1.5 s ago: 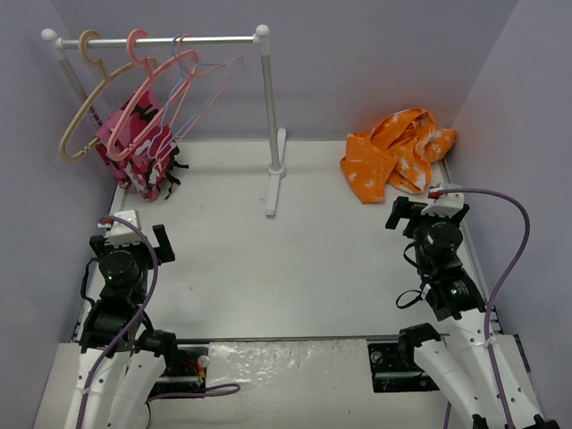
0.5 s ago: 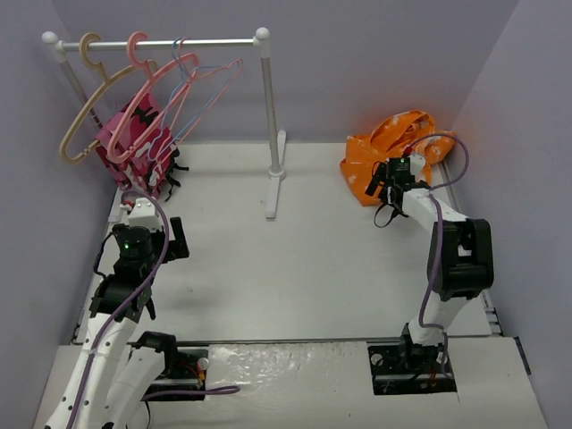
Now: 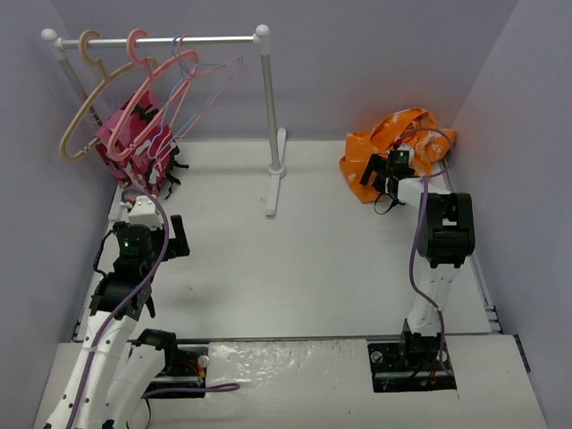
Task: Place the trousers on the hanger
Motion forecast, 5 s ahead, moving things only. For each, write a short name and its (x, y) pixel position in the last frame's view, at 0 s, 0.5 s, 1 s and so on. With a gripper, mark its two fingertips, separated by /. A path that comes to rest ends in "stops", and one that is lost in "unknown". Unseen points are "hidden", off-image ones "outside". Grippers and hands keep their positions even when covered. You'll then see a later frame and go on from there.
orange tie-dye trousers: (394, 154) (368, 173) (341, 192) (307, 218) (290, 232) (290, 232) (290, 232) (296, 233) (304, 232) (313, 230) (316, 230)
robot's left gripper: (145, 238)/(183, 234) (148, 238)/(185, 235) (129, 208)/(170, 202) (85, 220)/(132, 207) (148, 233)/(184, 225) (195, 256)/(225, 248) (193, 259)/(222, 248) (191, 263)/(219, 250) (179, 243)/(209, 230) (171, 242)/(203, 230) (169, 251)/(200, 239)
robot's right gripper: (362, 182)/(388, 192) (368, 180)/(370, 180) (312, 129)/(316, 127) (185, 236)/(205, 216) (320, 180)/(351, 179) (396, 179)/(420, 194) (388, 164)/(408, 178) (408, 194)/(410, 196) (422, 166)/(425, 168) (362, 169)/(386, 173) (412, 188)/(433, 203)

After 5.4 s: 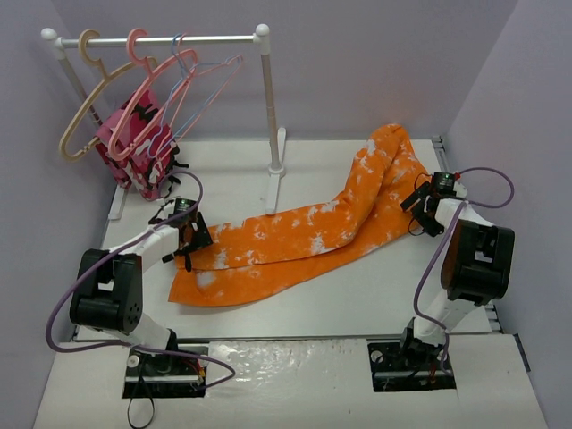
orange tie-dye trousers: (316, 230) (315, 233) (311, 236) (318, 249) stops
robot's left gripper: (173, 257)/(202, 246) (188, 248)/(190, 247) (149, 230)/(151, 229) (131, 239)/(145, 227) (165, 245)/(186, 233) (161, 246)/(187, 233) (162, 239)/(188, 226) (160, 239)/(186, 225) (160, 245)/(187, 232) (166, 239)/(191, 226) (183, 229)/(206, 214)
robot's right gripper: (406, 212)/(424, 230) (408, 218)/(412, 223) (434, 219)/(436, 221) (436, 231)/(455, 250) (393, 197)/(417, 208) (371, 190)/(394, 197) (342, 179)/(366, 180) (322, 180)/(346, 181) (341, 186)/(348, 187) (357, 192)/(359, 193) (355, 193)/(357, 194)

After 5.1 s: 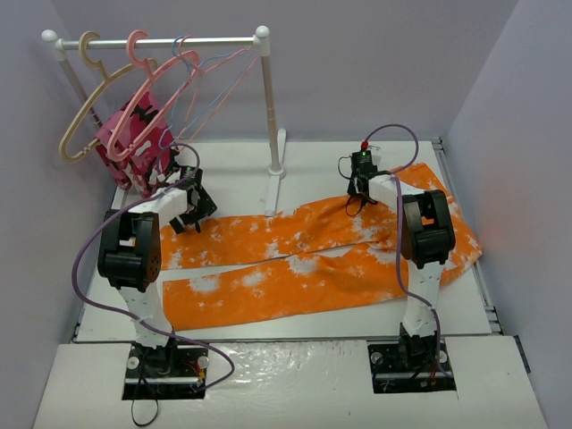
orange tie-dye trousers: (321, 252) (321, 252) (322, 250) (321, 244) (320, 236) (320, 235) (320, 235) (319, 234) (311, 233) (312, 236) (315, 240)
robot's left gripper: (184, 230)/(207, 215) (192, 224)/(195, 222) (189, 223)/(191, 222) (184, 219)/(186, 218) (182, 198)/(187, 195) (155, 212)/(182, 199) (182, 289)/(210, 278) (186, 285)/(209, 273) (158, 270)/(177, 254) (150, 267)/(171, 253) (154, 257)/(177, 244)
robot's right gripper: (356, 193)/(357, 194) (356, 195)/(358, 196) (358, 184)/(360, 184) (362, 173)/(364, 174) (359, 159)/(363, 160) (369, 158)/(393, 167) (375, 218)/(399, 228) (377, 226)/(401, 238) (377, 227)/(400, 240) (405, 234)/(424, 252) (428, 258)/(438, 276)

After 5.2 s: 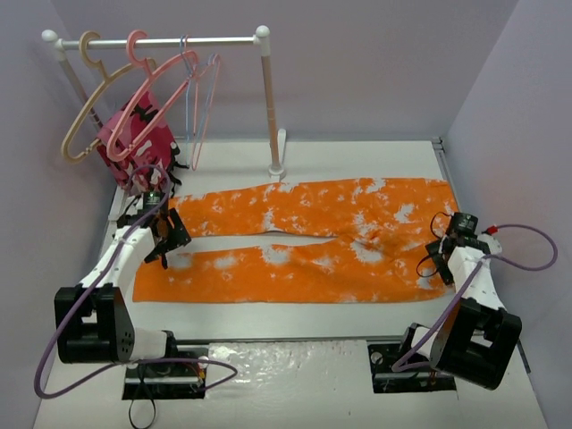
orange tie-dye trousers: (316, 242) (316, 242) (318, 241) (319, 240) (319, 240) (319, 239) (319, 237) (319, 237) (319, 235) (319, 230) (318, 224)
robot's left gripper: (159, 256)/(183, 244) (177, 271)/(200, 262) (176, 274)/(198, 263) (169, 272)/(193, 260) (172, 225)/(195, 214) (171, 222)/(193, 213) (162, 218)/(184, 208) (158, 227)/(184, 213) (172, 294)/(198, 278) (176, 274)/(199, 260) (160, 265)/(185, 247)
robot's right gripper: (433, 257)/(443, 277) (378, 237)/(393, 247) (381, 230)/(395, 239) (384, 212)/(402, 223) (389, 185)/(406, 194) (389, 198)/(406, 204) (390, 188)/(407, 195) (404, 179)/(424, 191) (393, 247)/(412, 262) (391, 231)/(409, 245) (394, 218)/(415, 234)

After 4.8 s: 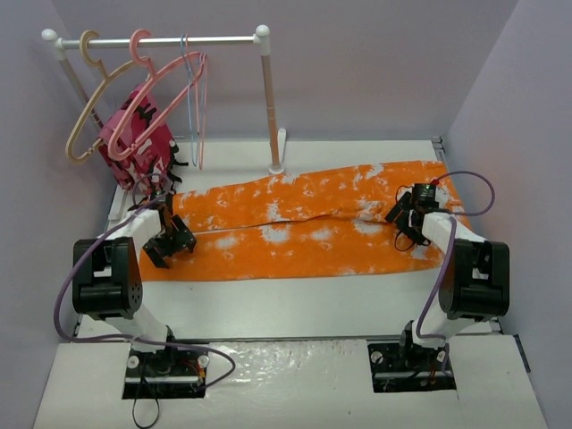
robot's left gripper: (168, 266)/(189, 252) (154, 282)/(179, 261) (157, 287)/(180, 266) (164, 276)/(172, 268) (169, 268)/(171, 267) (165, 264)/(167, 263) (165, 265)/(167, 264) (163, 265)/(165, 263) (145, 257)/(147, 255) (122, 244)/(124, 242) (139, 229)/(141, 227)
robot's right gripper: (391, 222)/(409, 236) (405, 214)/(426, 234) (397, 229)/(418, 249) (399, 229)/(420, 249) (413, 231)/(432, 253) (440, 248)/(453, 276) (443, 245)/(455, 271) (448, 252)/(449, 254) (470, 240)/(471, 242) (481, 221)/(483, 223) (466, 215)/(468, 217)

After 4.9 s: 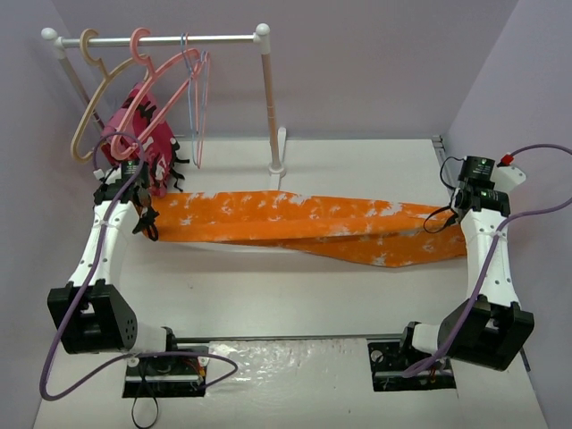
orange tie-dye trousers: (316, 226) (320, 228) (322, 226) (324, 224) (326, 224) (326, 224) (326, 224) (327, 228) (331, 239) stops
robot's left gripper: (137, 230)/(139, 229) (142, 218)/(144, 216) (151, 210)/(153, 209) (155, 205)/(157, 204) (144, 198)/(157, 191) (139, 206)/(165, 192) (150, 252)/(176, 240) (147, 255)/(174, 242) (149, 263)/(176, 252) (164, 266)/(187, 252) (172, 259)/(187, 247)
robot's right gripper: (468, 216)/(470, 217) (459, 214)/(461, 216) (451, 215)/(453, 217) (447, 208)/(449, 210) (443, 192)/(454, 201) (396, 161)/(420, 172) (298, 212)/(321, 210) (294, 234)/(315, 230) (305, 251)/(327, 248) (307, 252)/(330, 247) (303, 250)/(326, 244)

